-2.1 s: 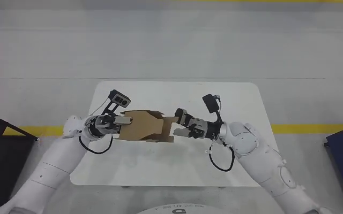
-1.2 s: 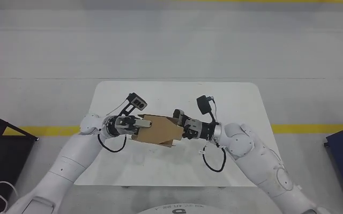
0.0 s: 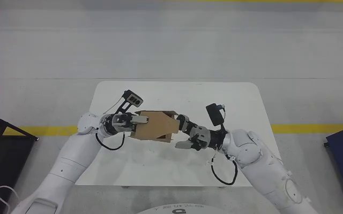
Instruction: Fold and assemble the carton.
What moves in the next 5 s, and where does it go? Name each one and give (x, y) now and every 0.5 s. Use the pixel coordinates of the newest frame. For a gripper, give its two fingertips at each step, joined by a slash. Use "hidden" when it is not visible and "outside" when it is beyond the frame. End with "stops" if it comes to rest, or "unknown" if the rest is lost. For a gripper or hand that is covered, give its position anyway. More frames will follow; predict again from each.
robot's left gripper: (150, 120)/(149, 120) (151, 121)/(151, 121) (146, 115)/(145, 114) (155, 123)/(155, 123) (154, 123)/(154, 123) (155, 125)/(155, 124) (154, 124)/(154, 124) (152, 121)/(152, 121) (152, 120)/(152, 120) (154, 119)/(154, 119) (157, 119)/(157, 119)
robot's right gripper: (177, 146)/(175, 119) (171, 134)/(175, 112) (177, 142)/(177, 114) (170, 137)/(175, 112) (173, 136)/(176, 111) (183, 115)/(184, 100) (174, 133)/(174, 111) (177, 132)/(177, 110) (210, 135)/(182, 114) (214, 124)/(179, 115) (209, 123)/(176, 117)

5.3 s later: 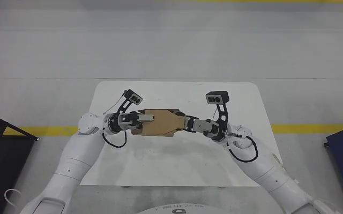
brown cardboard carton: (158, 123) (160, 126) (160, 126) (159, 125) (158, 123) (156, 118) (156, 116) (156, 114) (157, 116) (158, 118) (159, 120)
robot's left gripper: (156, 118)/(155, 117) (157, 122)/(157, 121) (159, 123)/(158, 123) (157, 122)/(157, 122) (156, 118)/(156, 118) (154, 113)/(153, 113) (154, 112)/(154, 111) (153, 108)/(152, 108) (153, 112)/(153, 112) (155, 114)/(155, 114) (155, 115)/(154, 115)
robot's right gripper: (204, 124)/(172, 118) (218, 114)/(184, 106) (217, 116)/(184, 107) (201, 123)/(170, 117) (212, 119)/(174, 117) (215, 118)/(175, 118) (213, 120)/(175, 118) (215, 121)/(177, 118) (211, 122)/(173, 116) (205, 124)/(169, 120) (204, 119)/(169, 116)

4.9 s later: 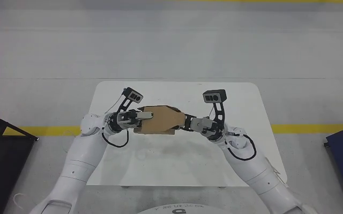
robot's right gripper: (205, 120)/(169, 117) (201, 121)/(168, 117) (227, 115)/(183, 111) (212, 117)/(173, 116) (203, 117)/(168, 117) (195, 120)/(167, 118) (181, 119)/(170, 118) (175, 119)/(173, 118) (176, 123)/(171, 117) (175, 127)/(174, 115) (171, 126)/(173, 116)

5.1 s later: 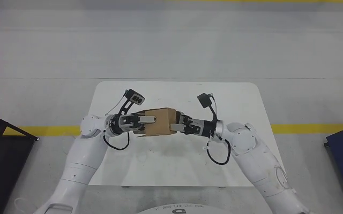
brown cardboard carton: (156, 123) (156, 126) (157, 127) (155, 129) (152, 130) (152, 129) (153, 129) (153, 128) (152, 128) (150, 128) (148, 127)
robot's left gripper: (157, 119)/(157, 119) (159, 122)/(159, 122) (155, 119)/(154, 119) (167, 131)/(167, 131) (153, 129)/(161, 132) (153, 117)/(178, 123) (110, 108)/(107, 104) (102, 104)/(72, 101) stops
robot's right gripper: (171, 127)/(172, 116) (166, 127)/(168, 119) (191, 123)/(187, 112) (183, 129)/(185, 114) (212, 128)/(210, 111) (209, 133)/(210, 114) (192, 131)/(200, 114) (159, 131)/(185, 118) (144, 129)/(171, 118) (143, 128)/(169, 118) (145, 124)/(164, 117)

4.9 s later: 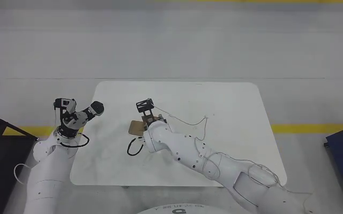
brown cardboard carton: (148, 127) (147, 128) (147, 128) (146, 131) (153, 133) (166, 129) (163, 132) (159, 135) (156, 137) (154, 137) (156, 133)
robot's right gripper: (145, 124)/(163, 118) (142, 125)/(165, 117) (144, 125)/(162, 118) (144, 127)/(162, 120) (157, 126)/(171, 122) (173, 122)/(183, 122) (177, 125)/(195, 124) (180, 128)/(198, 123) (156, 137)/(180, 125) (153, 139)/(169, 130) (151, 134)/(168, 127)

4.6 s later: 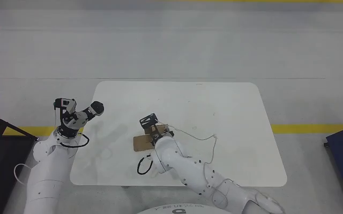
brown cardboard carton: (153, 137) (158, 131) (169, 123) (174, 123) (172, 126) (172, 126) (170, 129) (176, 133) (177, 132) (178, 134) (180, 135)
robot's left gripper: (102, 104)/(72, 101) (102, 104)/(72, 101) (111, 108)/(89, 105) (127, 119)/(145, 122) (148, 124)/(165, 123) (160, 120)/(160, 120) (162, 123)/(162, 123) (169, 127)/(169, 127) (171, 126)/(171, 126) (172, 131)/(172, 131) (175, 131)/(175, 131)
robot's right gripper: (152, 138)/(168, 129) (153, 132)/(170, 126) (180, 119)/(191, 118) (181, 122)/(191, 120) (179, 124)/(190, 121) (180, 125)/(190, 123) (186, 130)/(198, 123) (179, 132)/(182, 130) (183, 129)/(183, 129) (183, 129)/(183, 129) (188, 133)/(188, 133)

